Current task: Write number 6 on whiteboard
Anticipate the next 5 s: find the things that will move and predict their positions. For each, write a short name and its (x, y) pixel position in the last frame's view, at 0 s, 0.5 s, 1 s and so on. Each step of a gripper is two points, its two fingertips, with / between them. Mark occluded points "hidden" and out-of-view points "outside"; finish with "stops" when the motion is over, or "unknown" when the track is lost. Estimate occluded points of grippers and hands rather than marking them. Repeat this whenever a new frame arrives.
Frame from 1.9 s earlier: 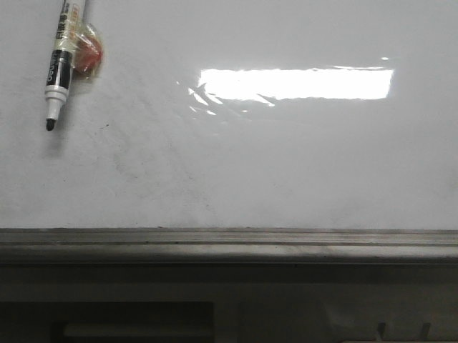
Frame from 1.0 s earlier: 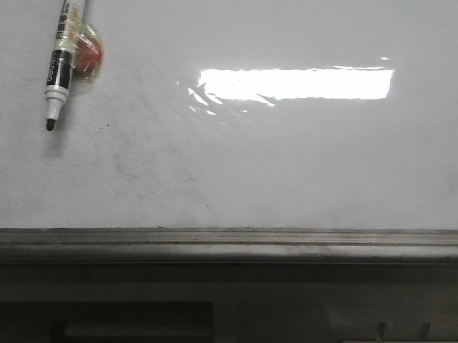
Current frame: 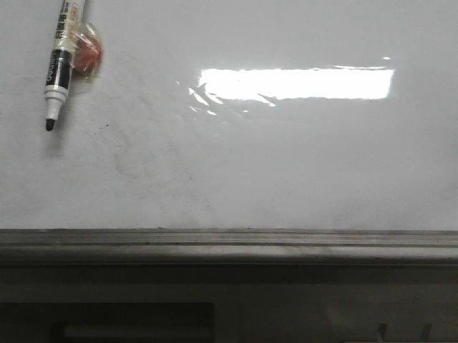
whiteboard marker with taped red magnet: (69, 55) (69, 55) (64, 49) (59, 43) (61, 45) (82, 73) (107, 65) (122, 60) (122, 60) (121, 65) (119, 68)
left gripper: outside outside outside outside (64, 76)/(36, 78) (73, 117)/(48, 115) (97, 106)/(73, 104) (110, 100)/(84, 97) (110, 100)/(84, 97) (108, 107)/(83, 103) (113, 100)/(76, 95)
right gripper: outside outside outside outside (414, 19)/(415, 0) (240, 15)/(233, 0) (175, 44)/(161, 0) (171, 34)/(150, 11) (171, 34)/(150, 11) (170, 30)/(148, 9) (168, 28)/(147, 7)

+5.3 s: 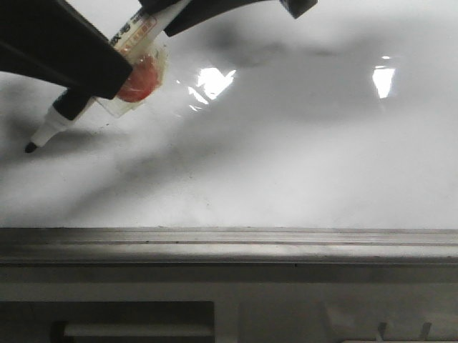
whiteboard marker with taped red magnet: (118, 67) (210, 41) (302, 15) (342, 43) (343, 96) (329, 68) (310, 56) (290, 49) (252, 39) (253, 40) (236, 22)
left gripper: (122, 84)/(68, 77) outside outside outside outside outside outside outside (187, 52)/(128, 49) (240, 88)/(189, 83) (225, 68)/(196, 65)
right gripper: (166, 27)/(145, 6) outside outside outside (387, 68)/(376, 58) (379, 37)/(362, 25) (366, 17)/(348, 7) (379, 11)/(362, 2) outside outside outside

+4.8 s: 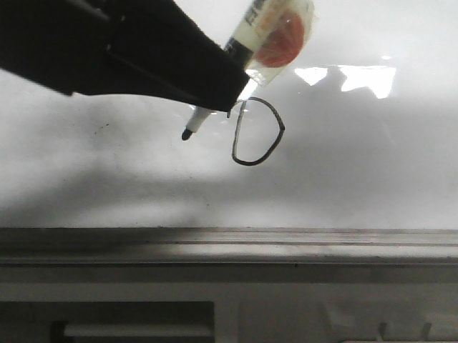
whiteboard marker with taped red magnet: (254, 40) (158, 20) (68, 44) (98, 73) (98, 71) (94, 69) stops
left gripper: (238, 94)/(209, 89) (158, 54)/(128, 57) (81, 70)/(49, 81) (109, 104)/(78, 113) (113, 92)/(74, 103) (121, 46)/(48, 68) outside outside outside outside outside

